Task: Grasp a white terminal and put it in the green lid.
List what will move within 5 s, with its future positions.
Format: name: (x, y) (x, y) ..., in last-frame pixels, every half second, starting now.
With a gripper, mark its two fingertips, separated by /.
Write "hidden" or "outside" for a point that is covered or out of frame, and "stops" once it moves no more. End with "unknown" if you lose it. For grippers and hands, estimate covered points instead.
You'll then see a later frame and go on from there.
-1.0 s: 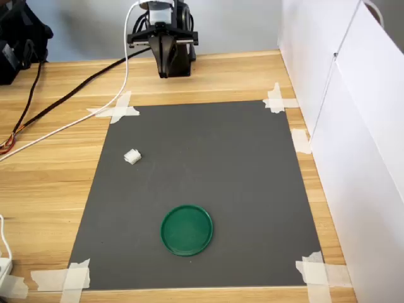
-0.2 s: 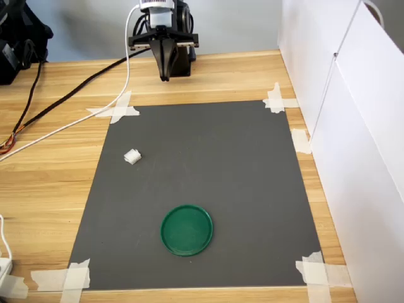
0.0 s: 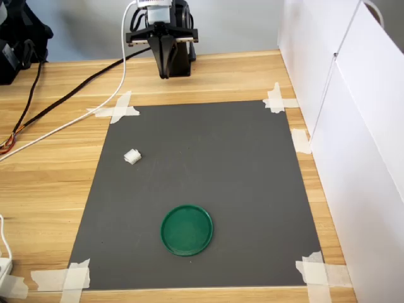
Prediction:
gripper: (166, 76)/(166, 76) (152, 90)/(152, 90) (152, 119)/(151, 119) (137, 104)/(136, 104) (123, 108)/(114, 113) (130, 114)/(95, 131) (145, 111)/(116, 133) (142, 130)/(114, 153) (141, 136)/(118, 160) (142, 141)/(118, 164) (145, 144)/(121, 167)

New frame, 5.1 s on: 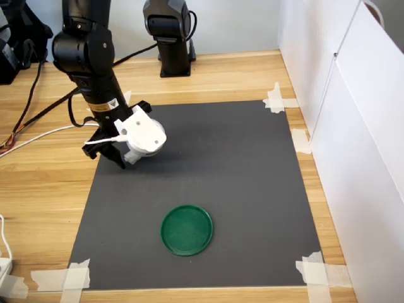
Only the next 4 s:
white terminal: (133, 157) (134, 157) (129, 158) (158, 184) (170, 204) (178, 223) (180, 230) stops
gripper: (146, 144)/(121, 167) (140, 149)/(125, 162) (135, 150)/(122, 160) (155, 168)/(139, 182) (183, 204)/(169, 219) (185, 214)/(171, 230) (194, 205)/(169, 230) (110, 74)/(108, 75) outside

